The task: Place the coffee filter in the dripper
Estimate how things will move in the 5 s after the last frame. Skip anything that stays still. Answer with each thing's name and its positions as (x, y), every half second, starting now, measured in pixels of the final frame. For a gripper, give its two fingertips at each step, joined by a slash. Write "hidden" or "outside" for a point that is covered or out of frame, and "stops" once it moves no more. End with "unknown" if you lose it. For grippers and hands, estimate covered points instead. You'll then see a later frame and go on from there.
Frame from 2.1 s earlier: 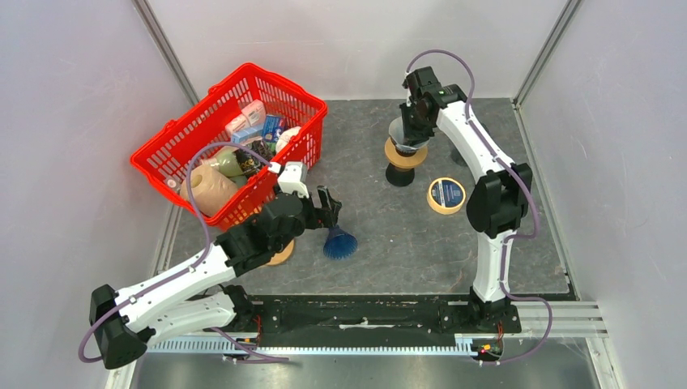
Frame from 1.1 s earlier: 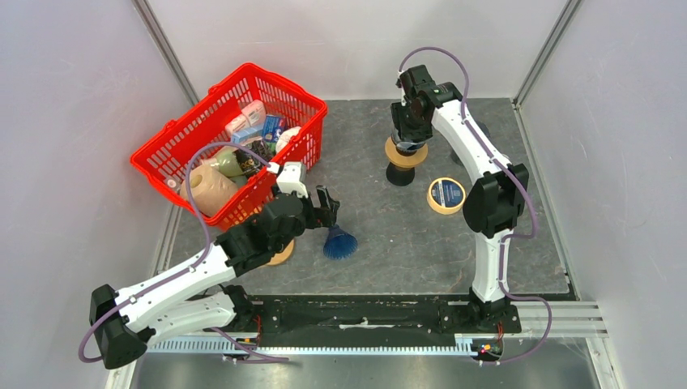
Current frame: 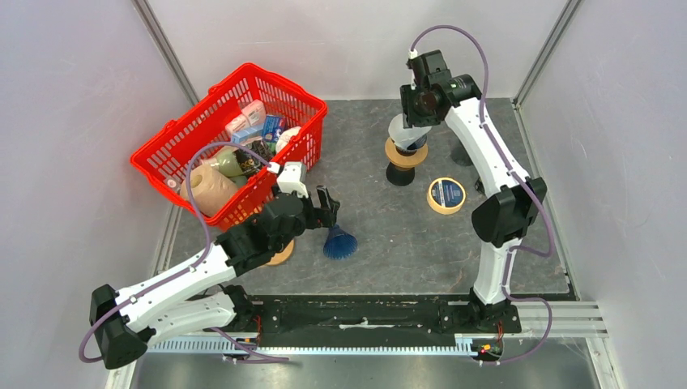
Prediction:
robot's left gripper: (309, 201)/(337, 202) (297, 211)/(326, 210) (276, 231)/(304, 224) (281, 231)/(308, 224) (286, 231)/(313, 224) stops
robot's right gripper: (407, 125)/(421, 124) (422, 121)/(456, 118) (445, 168)/(477, 175) (444, 130)/(476, 140) (414, 127)/(444, 132) (416, 134)/(445, 139) (411, 138)/(439, 141) (416, 129)/(446, 132) (410, 115)/(428, 114) (408, 138)/(416, 137) (407, 140)/(412, 140)

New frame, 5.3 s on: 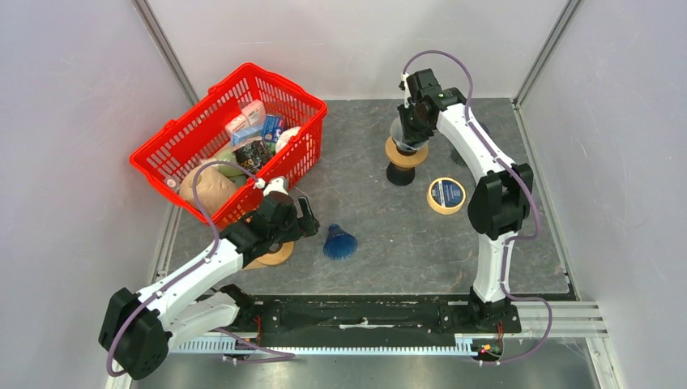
robot's right gripper: (405, 144)/(410, 143) (403, 144)/(410, 143) (404, 145)/(411, 144) (404, 146)/(412, 144) (403, 146)/(414, 143) (402, 143)/(415, 140) (406, 147)/(411, 146) (405, 145)/(413, 143) (406, 143)/(415, 141) (406, 135)/(417, 133) (425, 131)/(459, 130)

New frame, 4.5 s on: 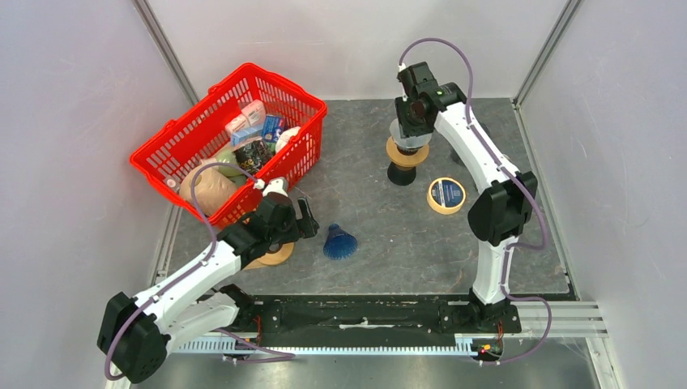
wooden ring holder: (275, 247) (275, 247) (275, 247) (275, 247) (274, 247) (273, 247) (273, 247) (273, 248) hidden hidden (349, 202)
robot's left gripper: (290, 231)/(316, 225) (285, 236)/(312, 230) (271, 239)/(299, 232) (274, 230)/(297, 224) (276, 238)/(299, 232) (276, 230)/(301, 226) (277, 238)/(301, 236) (280, 245)/(299, 243) (285, 241)/(298, 239) (307, 212)/(320, 215) (352, 212)/(354, 227)
robot's right gripper: (406, 136)/(417, 133) (423, 128)/(457, 126) (449, 176)/(478, 187) (449, 173)/(477, 185) (450, 173)/(479, 185) (451, 174)/(480, 185) (450, 174)/(480, 185) (451, 174)/(480, 185) (451, 175)/(480, 186) (433, 175)/(463, 182) (401, 187)/(425, 188)

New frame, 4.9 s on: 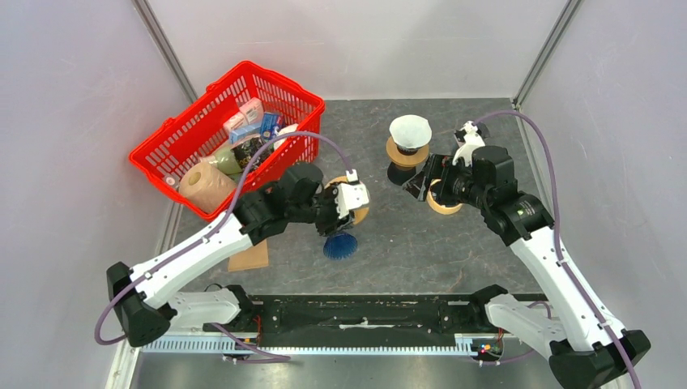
wooden ring holder: (347, 201) (364, 213) (372, 219) (385, 210) (429, 166) (469, 126) (477, 115) (477, 117) (476, 121) stops
robot's left gripper: (349, 210)/(353, 224) (364, 228)/(358, 242) (368, 232)/(360, 245) (377, 215)/(365, 247) (335, 171)/(358, 202) (315, 181)/(347, 190) (308, 206)/(338, 212) (309, 209)/(338, 214) stops
robot's right gripper: (404, 186)/(429, 187) (388, 201)/(402, 203) (383, 215)/(392, 217) (389, 211)/(389, 211) (445, 164)/(445, 164) (486, 125)/(486, 125) (489, 119)/(489, 119) (488, 123)/(488, 123) (486, 128)/(486, 128) (487, 124)/(491, 137) (493, 124)/(502, 143)

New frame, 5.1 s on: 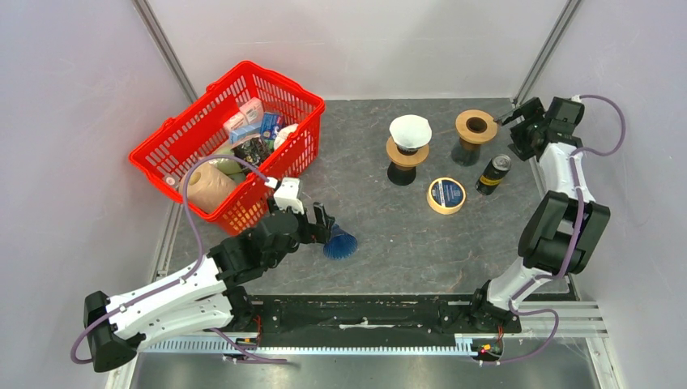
blue ribbed cone dripper: (340, 243) (340, 243) (340, 243) (344, 241) (347, 237) (351, 233) (356, 235) (360, 239) (365, 232) (377, 213) (394, 165)
robot's left gripper: (303, 213)/(332, 217) (302, 225)/(331, 229) (323, 242)/(344, 252) (329, 243)/(338, 247) (333, 239)/(336, 240) (336, 235)/(337, 235) (345, 233)/(345, 234) (347, 241)/(347, 241) (347, 236)/(351, 237) (316, 216)/(342, 222) (294, 216)/(322, 218)
robot's right gripper: (498, 121)/(511, 144) (493, 116)/(517, 134) (464, 170)/(491, 185) (460, 173)/(486, 187) (459, 173)/(485, 186) (453, 179)/(478, 190) (385, 216)/(407, 209) (364, 232)/(380, 222) (373, 230)/(373, 230) (395, 211)/(395, 211) (401, 168)/(401, 168)

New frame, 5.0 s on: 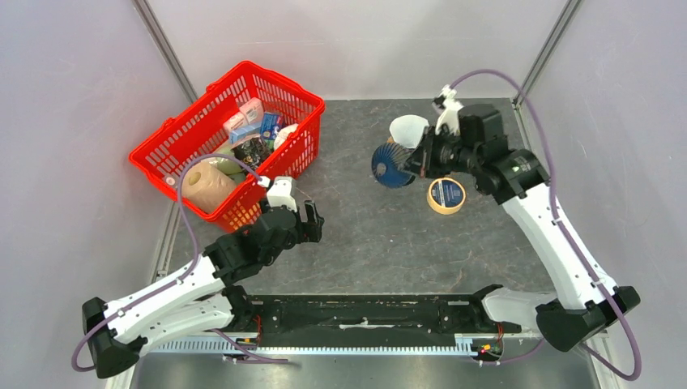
blue ribbed cone dripper: (394, 164) (479, 93) (489, 105) (486, 109) (484, 113) stops
robot's right gripper: (402, 166)/(402, 166) (485, 105)/(485, 105) (497, 117)/(497, 117) (494, 119)/(494, 119) (493, 125)/(493, 125) (492, 128)/(492, 128) (493, 131)/(493, 131) (492, 133)/(492, 133) (492, 134)/(492, 134) (492, 129)/(492, 129) (490, 129)/(492, 130)

